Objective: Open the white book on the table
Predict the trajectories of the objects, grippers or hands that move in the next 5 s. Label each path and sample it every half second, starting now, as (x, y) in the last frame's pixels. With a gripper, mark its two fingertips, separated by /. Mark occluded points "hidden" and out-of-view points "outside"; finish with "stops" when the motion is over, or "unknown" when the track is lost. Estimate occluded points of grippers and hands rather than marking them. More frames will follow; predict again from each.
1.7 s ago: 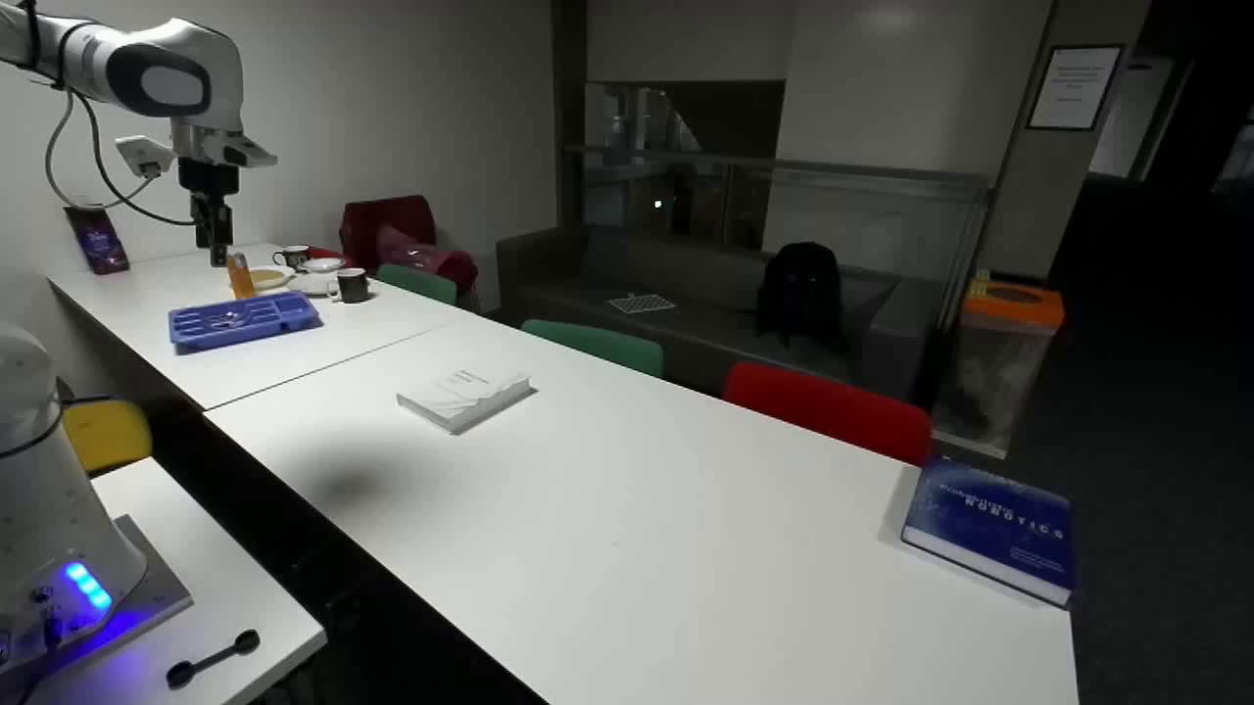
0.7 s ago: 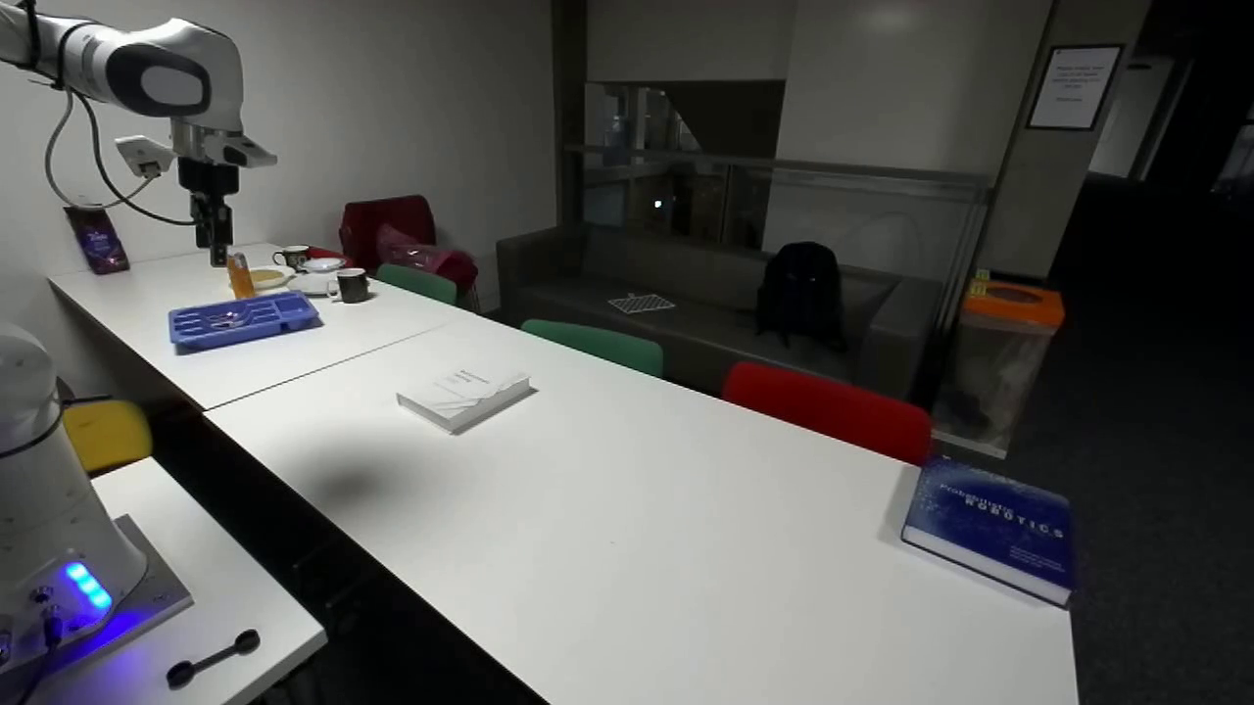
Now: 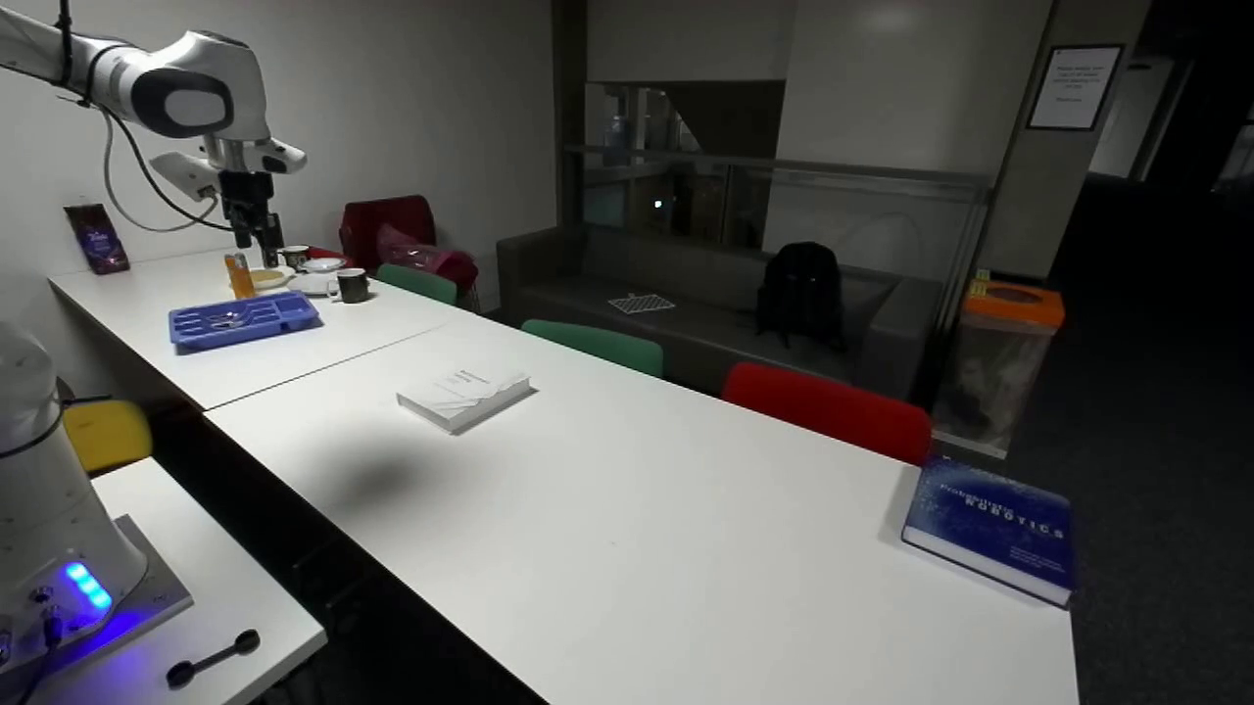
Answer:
gripper: (273, 268)/(247, 249) (329, 280)/(301, 258) (405, 285)/(378, 268) (448, 316)/(423, 301) (468, 336)/(447, 316) (466, 337)/(445, 318) (465, 339)/(445, 318) (486, 361)/(466, 341) (502, 376)/(482, 356) (506, 386)/(489, 364) (506, 390)/(489, 366)

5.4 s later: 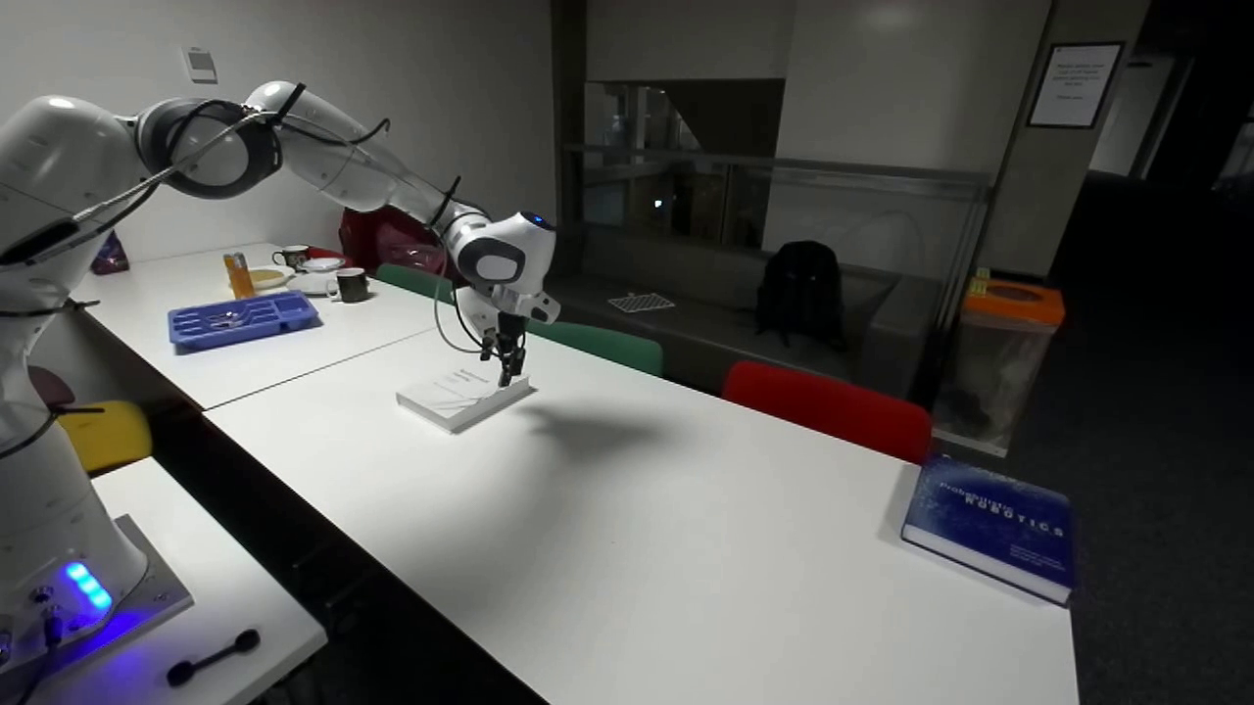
gripper: (503, 388)/(485, 364) (505, 388)/(487, 365) (504, 391)/(481, 368) (496, 400)/(472, 377) (492, 401)/(468, 377) (490, 400)/(466, 376) (491, 400)/(467, 376) (493, 399)/(467, 376) (492, 397)/(468, 373) (489, 383)/(468, 357) (478, 366)/(461, 339)

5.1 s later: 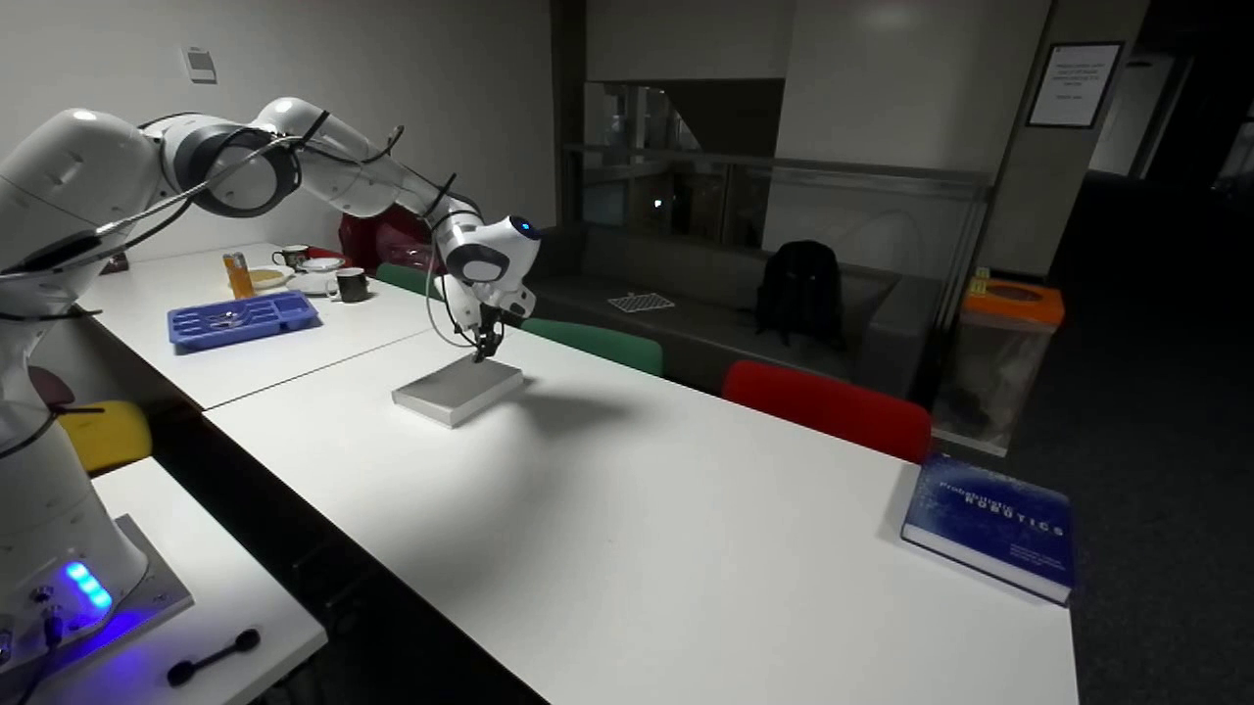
white book: (458, 388) (454, 374) (453, 368) (444, 364) (438, 364) (435, 366) (435, 373) stops
gripper: (475, 364)/(458, 336) (452, 347)/(438, 320) (436, 336)/(422, 310) (415, 330)/(399, 306) (397, 331)/(380, 308) (386, 335)/(369, 313) (378, 348)/(361, 326) (378, 361)/(361, 339) (380, 365)/(364, 343) (376, 358)/(356, 340) (377, 330)/(356, 316)

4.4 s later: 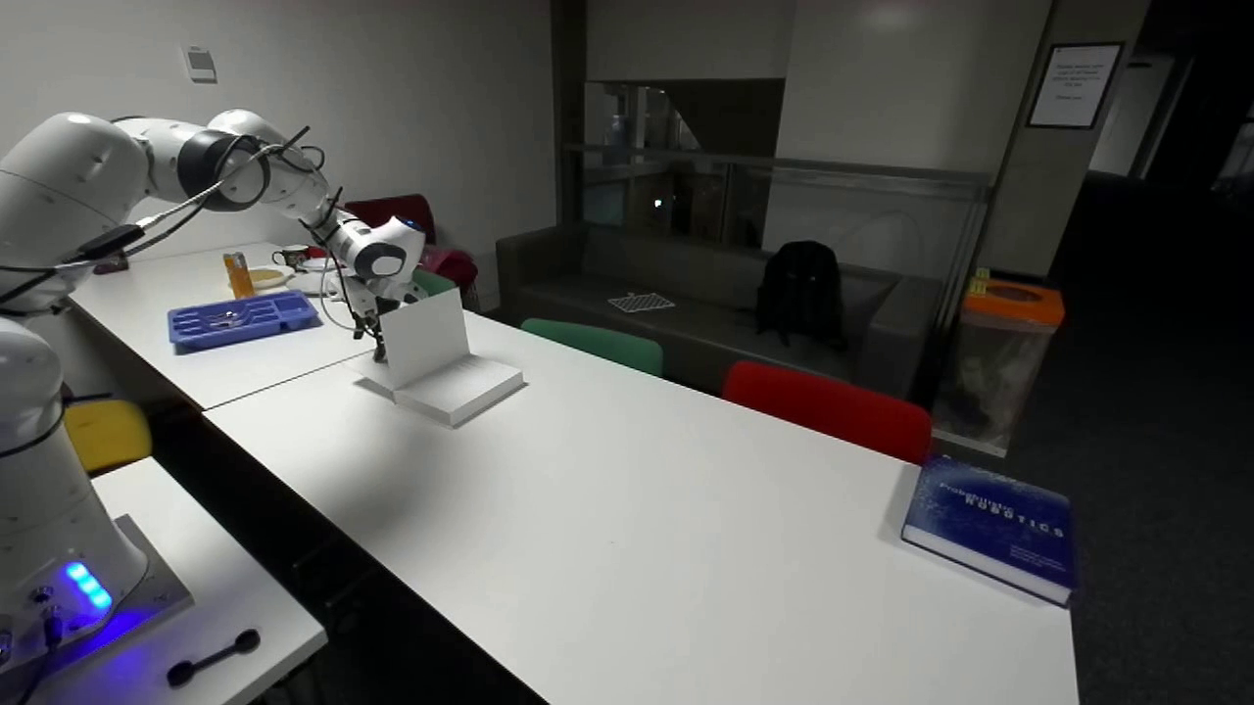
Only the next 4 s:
gripper: (377, 360)/(359, 341) (376, 338)/(355, 323) (388, 298)/(367, 284) (421, 282)/(404, 268) (432, 301)/(421, 286) (409, 329)/(400, 316) (393, 342)/(370, 330) (399, 343)/(366, 331) (403, 340)/(365, 326)

